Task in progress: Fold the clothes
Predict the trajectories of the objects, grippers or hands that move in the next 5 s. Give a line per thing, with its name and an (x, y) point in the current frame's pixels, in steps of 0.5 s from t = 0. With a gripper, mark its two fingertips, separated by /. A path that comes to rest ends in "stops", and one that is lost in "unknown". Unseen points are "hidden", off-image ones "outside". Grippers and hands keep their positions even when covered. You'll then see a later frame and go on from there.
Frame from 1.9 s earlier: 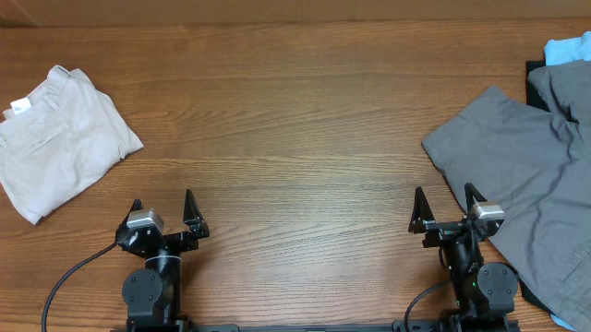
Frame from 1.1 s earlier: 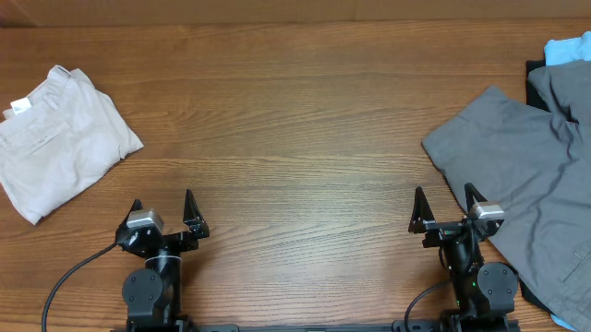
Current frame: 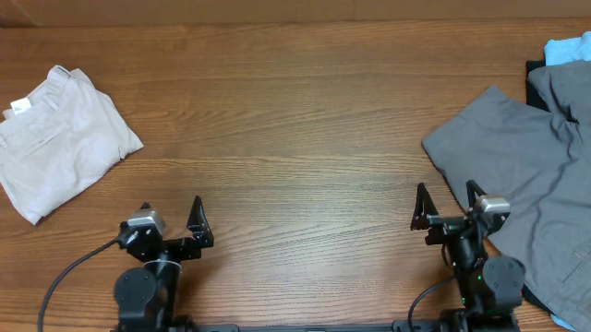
gray shorts: (543, 181) (543, 181) (543, 181) (543, 181) (541, 169) (465, 151) (319, 132) (359, 145) (399, 152) stops
robot's left gripper: (150, 205)/(197, 198) (147, 202)/(196, 191) (164, 197)/(209, 184) (165, 189)/(210, 177) (165, 187)/(210, 175) (165, 184)/(209, 172) (165, 184)/(209, 172) (178, 182)/(221, 172) (236, 182)/(274, 179) (228, 180)/(267, 175) (215, 180)/(253, 170)
robot's right gripper: (421, 184)/(468, 181) (413, 149)/(458, 155) (431, 150)/(475, 157) (438, 167)/(462, 169) (460, 139)/(460, 139) (348, 93)/(348, 93) (303, 53)/(303, 53) (475, 111)/(476, 111) (531, 126)/(542, 131) (425, 134)/(450, 138) (329, 164)/(357, 165)

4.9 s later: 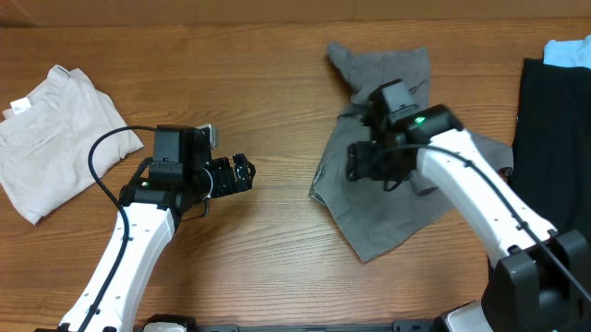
gray shorts: (399, 154) (396, 153) (392, 152) (354, 148) (339, 147) (339, 147) (337, 146) (276, 137) (214, 130) stops
robot's left gripper: (215, 180)/(253, 170) (215, 183)/(253, 173) (214, 183)/(253, 173) (214, 182)/(252, 171) (242, 195)/(265, 181) (236, 201)/(255, 182) (256, 184)/(256, 184) (153, 55)/(153, 55) (149, 177)/(190, 149) (169, 239)/(203, 209) (166, 245)/(196, 210)
robot's right gripper: (347, 172)/(376, 172) (320, 166)/(349, 174) (322, 162)/(322, 162) (330, 128)/(332, 128) (338, 132)/(340, 132) (338, 133)/(341, 133) (339, 134)/(342, 134) (331, 132)/(363, 132) (383, 125)/(416, 129) (387, 128)/(420, 133) (386, 128)/(421, 133)

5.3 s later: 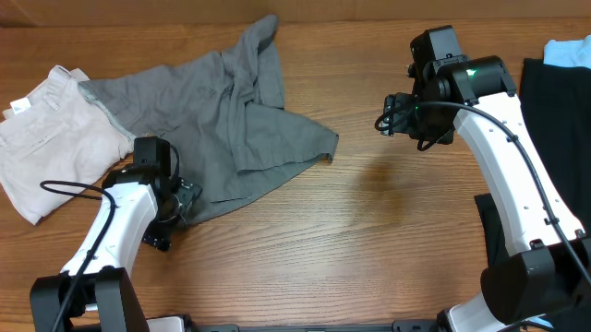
gray shorts: (211, 130) (210, 132) (209, 133) (207, 134) (206, 134) (206, 135) (229, 138) (267, 151) (278, 170) (280, 173) (278, 160)
robot's left gripper: (167, 240)/(189, 201) (169, 248)/(181, 222) (162, 234)/(162, 234) (155, 235)/(156, 234) (152, 236)/(154, 234) (152, 236)/(154, 234) (150, 236)/(152, 234) (155, 234)/(155, 233) (159, 221)/(160, 220) (163, 221)/(165, 219) (165, 220)/(166, 218)
robot's right gripper: (386, 128)/(422, 133) (386, 128)/(422, 133) (347, 139)/(384, 134) (248, 193)/(277, 171) (223, 183)/(253, 168) (225, 182)/(243, 173) (283, 158)/(283, 158) (437, 114)/(441, 115) (434, 116)/(446, 120) (349, 127)/(375, 133) (333, 38)/(333, 38)

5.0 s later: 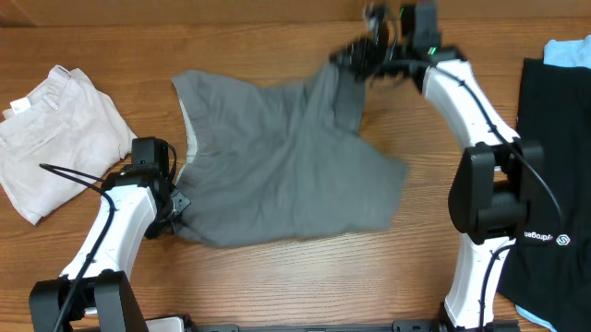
gray shorts: (280, 162) (259, 132) (258, 130) (259, 131) (265, 134) (273, 139) stops
robot's right gripper: (333, 55)/(333, 55) (415, 86)/(426, 90) (372, 147)/(390, 153) (340, 151)/(351, 153) (379, 153)/(379, 153) (387, 127)/(411, 131) (395, 166)/(418, 172) (390, 192)/(410, 207) (379, 198)/(394, 217) (372, 196)/(387, 215) (373, 197)/(385, 211)

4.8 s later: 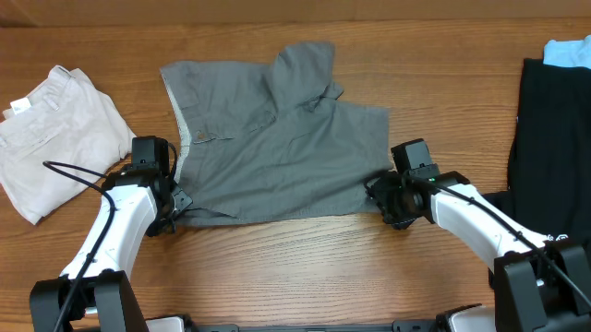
gray shorts: (273, 141) (273, 141) (273, 142) (284, 131) (302, 111) (315, 91) (313, 64) (323, 47) (329, 75) (333, 125) (325, 141)
robot's left gripper: (167, 217)/(169, 216) (167, 217)/(169, 216) (167, 217)/(169, 216) (165, 199)/(165, 199) (148, 90)/(149, 90) (109, 62)/(110, 62) (174, 16)/(174, 15) outside (219, 90)/(220, 90) (244, 170)/(244, 170) (238, 216)/(238, 216)
robot's right gripper: (370, 195)/(385, 214) (378, 202)/(381, 205) (377, 200)/(383, 207) (403, 161)/(403, 161) (501, 58)/(501, 58) outside outside outside (492, 113)/(492, 113) (493, 163)/(494, 163) (479, 202)/(479, 202)

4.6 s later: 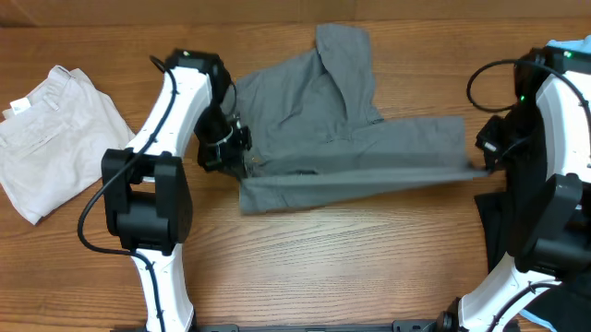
gray shorts: (334, 135) (323, 143) (312, 151) (297, 170) (294, 191) (294, 191) (294, 191) (294, 191) (294, 191) (299, 185) (310, 179)
robot's left gripper: (244, 181)/(244, 181) (232, 219)/(232, 219) (202, 230)/(202, 230) (174, 233)/(175, 232) (153, 244)/(184, 224) (202, 126)/(223, 120) (208, 139)/(231, 132) (202, 138)/(227, 129) (202, 138)/(228, 129) (202, 138)/(227, 130) (207, 139)/(230, 132)
robot's right gripper: (491, 173)/(491, 173) (474, 208)/(474, 208) (450, 215)/(450, 215) (453, 209)/(470, 219) (457, 201)/(478, 212) (386, 114)/(416, 121) (359, 88)/(387, 92) (350, 85)/(374, 89) (342, 91)/(355, 93) (357, 86)/(357, 86) (416, 127)/(418, 130)

